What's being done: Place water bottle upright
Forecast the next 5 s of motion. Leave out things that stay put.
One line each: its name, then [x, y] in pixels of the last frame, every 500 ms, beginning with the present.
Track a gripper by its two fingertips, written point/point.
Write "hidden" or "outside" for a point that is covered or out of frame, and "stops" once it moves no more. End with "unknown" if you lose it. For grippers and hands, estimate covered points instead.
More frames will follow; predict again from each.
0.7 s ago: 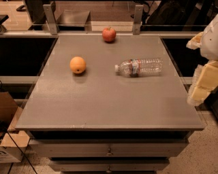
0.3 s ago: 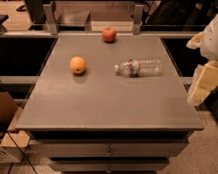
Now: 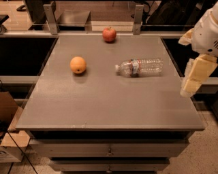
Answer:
clear plastic water bottle: [140, 68] [140, 68] [140, 68] [140, 68] [140, 68] [140, 68] [140, 68] [139, 67] [138, 65] [135, 60] [131, 49]
robot gripper with yellow fingers: [186, 95]/[180, 42] [174, 80]/[167, 36] [163, 72]/[155, 33] [153, 69]/[145, 33] [149, 75]/[142, 42] [153, 81]/[145, 51] [153, 80]/[146, 57] [151, 77]/[147, 62] [149, 75]/[147, 63] [146, 71]/[144, 59] [141, 64]/[139, 52]

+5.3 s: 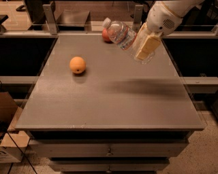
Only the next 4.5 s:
clear plastic water bottle: [129, 41] [125, 36] [120, 33] [117, 34] [113, 38] [109, 47] [108, 56] [109, 63] [110, 67] [110, 67]
robot gripper with yellow fingers: [138, 59]/[135, 48] [131, 59]/[128, 46] [122, 60]/[120, 46] [118, 60]/[117, 46] [112, 65]/[112, 51] [108, 70]/[108, 58] [105, 78]/[106, 66] [106, 83]/[106, 71] [106, 86]/[107, 74] [106, 85]/[107, 74]

